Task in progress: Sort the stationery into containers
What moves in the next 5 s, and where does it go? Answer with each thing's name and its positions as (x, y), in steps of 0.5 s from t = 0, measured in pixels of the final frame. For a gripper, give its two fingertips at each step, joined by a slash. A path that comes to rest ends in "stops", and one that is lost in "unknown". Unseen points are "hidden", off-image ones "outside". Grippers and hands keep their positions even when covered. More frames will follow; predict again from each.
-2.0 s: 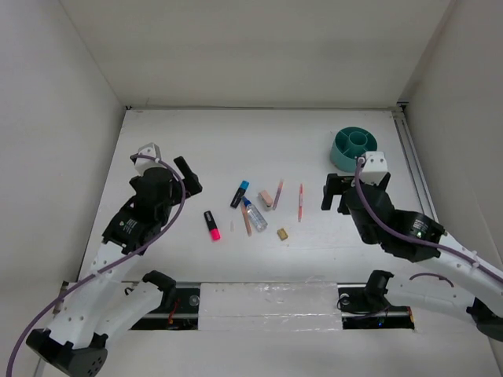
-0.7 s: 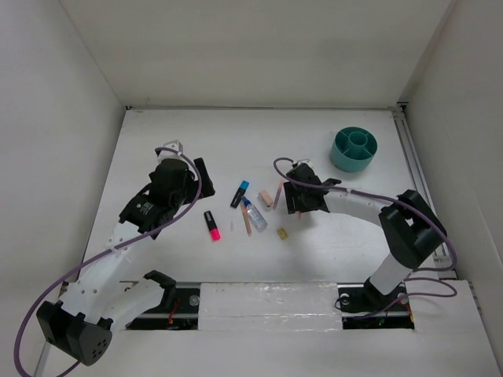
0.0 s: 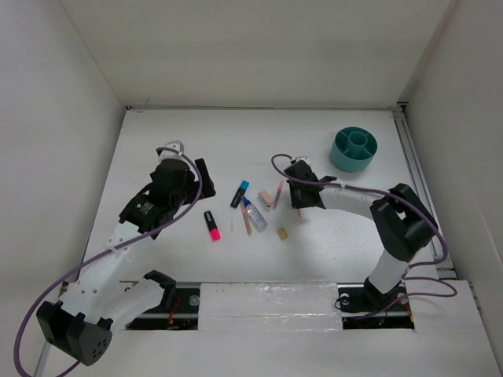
thin red pen: (299, 201) (303, 196) (310, 187) (312, 186) (310, 188) (309, 189) (311, 188) (315, 188) (312, 190) (295, 198) (275, 194)
robot's left gripper: (182, 190)/(212, 183) (185, 191)/(214, 184) (224, 220)/(254, 218) (224, 224)/(247, 221) (224, 222)/(240, 218) (226, 226)/(240, 223) (228, 225)/(237, 223) (231, 225)/(235, 224) (235, 225)/(236, 225) (238, 154)/(239, 154) (247, 144)/(248, 143)
robot's right gripper: (298, 203)/(299, 203) (303, 199)/(303, 199) (312, 186)/(312, 186) (313, 188)/(313, 188) (311, 190)/(311, 190) (310, 192)/(310, 191) (312, 190)/(312, 190) (316, 189)/(316, 189) (315, 192)/(315, 192) (294, 200)/(294, 200) (273, 201)/(273, 201)

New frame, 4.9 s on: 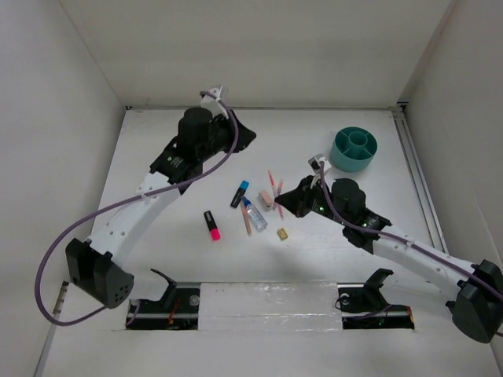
thin red pen: (276, 195) (270, 191) (264, 187) (256, 193) (250, 188) (247, 185) (246, 183) (247, 181) (248, 178) (247, 177) (254, 173)
robot's left gripper: (252, 133)/(253, 133) (255, 143)/(256, 144) (254, 146)/(255, 147) (246, 143)/(246, 144) (245, 142)/(246, 143) (245, 144)/(246, 144) (245, 144)/(246, 144) (245, 144)/(246, 144) (247, 145)/(248, 145) (248, 145)/(249, 145) (256, 142)/(257, 143)
robot's right gripper: (276, 198)/(276, 198) (264, 199)/(264, 199) (263, 191)/(263, 191) (258, 194)/(258, 194) (249, 194)/(249, 194) (245, 188)/(245, 188) (245, 187)/(245, 187) (246, 186)/(246, 186) (246, 183)/(246, 183) (246, 180)/(246, 180) (254, 176)/(254, 176)

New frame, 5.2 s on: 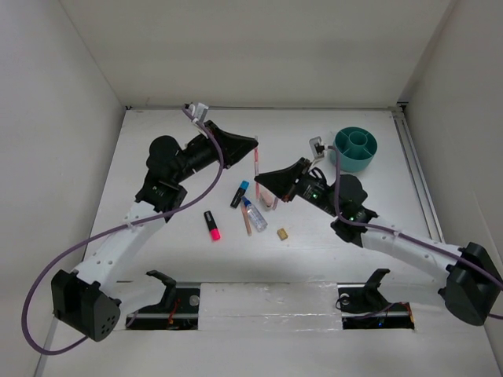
thin red pen: (257, 172) (254, 170) (252, 167) (253, 157) (250, 150) (251, 148) (246, 148) (251, 139) (292, 121) (324, 121) (355, 120)
clear pen cap: (256, 141) (255, 140) (253, 138) (254, 130) (251, 123) (249, 121) (245, 123) (249, 116) (292, 101) (324, 101) (357, 101)
robot's left gripper: (256, 140)/(257, 141) (253, 141)/(254, 141) (253, 138)/(253, 138) (254, 128)/(254, 128) (251, 121)/(252, 121) (250, 118)/(251, 119) (248, 127)/(256, 131) (215, 131)/(237, 137) (175, 138)/(201, 126) (181, 137)/(209, 129) (188, 135)/(216, 130)
robot's right gripper: (257, 174)/(257, 174) (250, 174)/(250, 174) (251, 169)/(251, 169) (253, 158)/(253, 158) (250, 150)/(250, 150) (252, 147)/(252, 147) (247, 147)/(247, 147) (238, 152)/(238, 152) (309, 117)/(309, 117) (359, 114)/(359, 114) (358, 123)/(358, 123)

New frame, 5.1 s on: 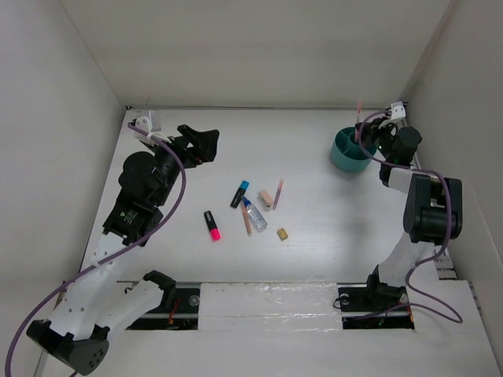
thin red pen: (358, 120) (362, 122) (355, 136) hidden hidden (358, 136) stops
clear pen cap: (360, 101) (364, 104) (359, 122) hidden hidden (364, 121) (364, 121) (364, 121) (364, 121) hidden hidden
slim purple-pink highlighter: (278, 194) (278, 194) (278, 194) (278, 194) (278, 194) (278, 194) (278, 194) (278, 194) (281, 190) (318, 151) (347, 121)
robot's left gripper: (189, 135)/(216, 130) (190, 133)/(218, 129) (191, 133)/(218, 130) (190, 133)/(218, 129) (170, 140)/(199, 126) (166, 142)/(195, 126) (167, 143)/(196, 127) (166, 142)/(195, 126) (166, 142)/(195, 126) (165, 142)/(194, 126) (169, 141)/(199, 126)
robot's right gripper: (358, 123)/(358, 123) (361, 126)/(362, 126) (360, 129)/(365, 128) (358, 125)/(367, 123) (298, 118)/(324, 116) (274, 174)/(294, 176) (275, 180)/(291, 184) (277, 182)/(288, 185) (283, 183)/(283, 183) (310, 138)/(312, 139) (351, 104)/(352, 103)

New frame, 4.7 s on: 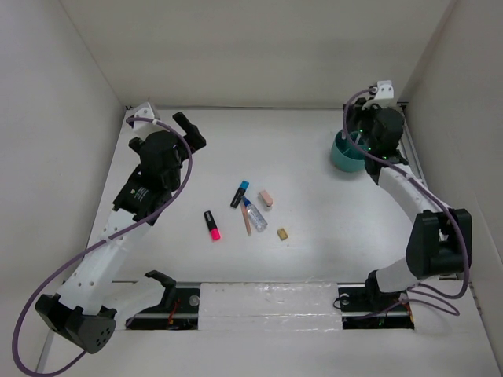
slim purple-pink highlighter: (344, 123) (349, 120) (357, 123) (357, 128) (354, 135) stops
robot's left gripper: (165, 142)/(195, 127) (172, 140)/(202, 127) (176, 137)/(206, 125) (179, 135)/(209, 125) (181, 135)/(211, 125) (168, 141)/(198, 126) (152, 150)/(180, 130) stops
robot's right gripper: (344, 105)/(346, 105) (347, 107)/(348, 106) (355, 109)/(356, 108) (353, 115)/(354, 115) (345, 125)/(358, 118) (280, 119)/(301, 105) (233, 207)/(246, 198) (239, 222)/(253, 213) (235, 220)/(248, 212) stops

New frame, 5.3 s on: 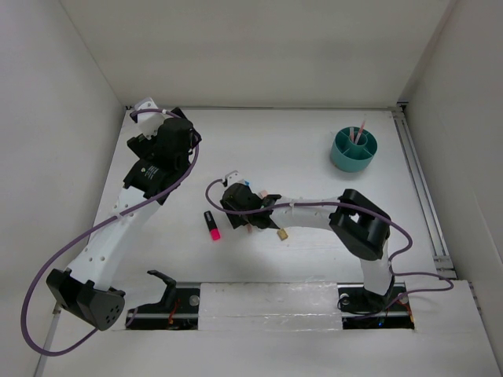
slim orange highlighter: (246, 220) (246, 220) (242, 221) (241, 220) (285, 171) (335, 128) (361, 115) (361, 122) (361, 128) (359, 135) (357, 139)
robot's left gripper: (154, 148)/(183, 129) (155, 147)/(184, 129) (156, 147)/(185, 128) (156, 147)/(185, 128) (158, 144)/(188, 127) (165, 138)/(196, 124) (172, 136)/(203, 124) (176, 135)/(207, 124) stops
robot's right gripper: (233, 217)/(246, 210) (234, 217)/(245, 211) (235, 215)/(241, 212) (237, 211)/(238, 211) (257, 171)/(258, 171) (337, 98)/(338, 97) (357, 105)/(358, 105) (363, 114)/(364, 114) (360, 118)/(361, 118) (357, 124)/(359, 123) (353, 124)/(369, 112)

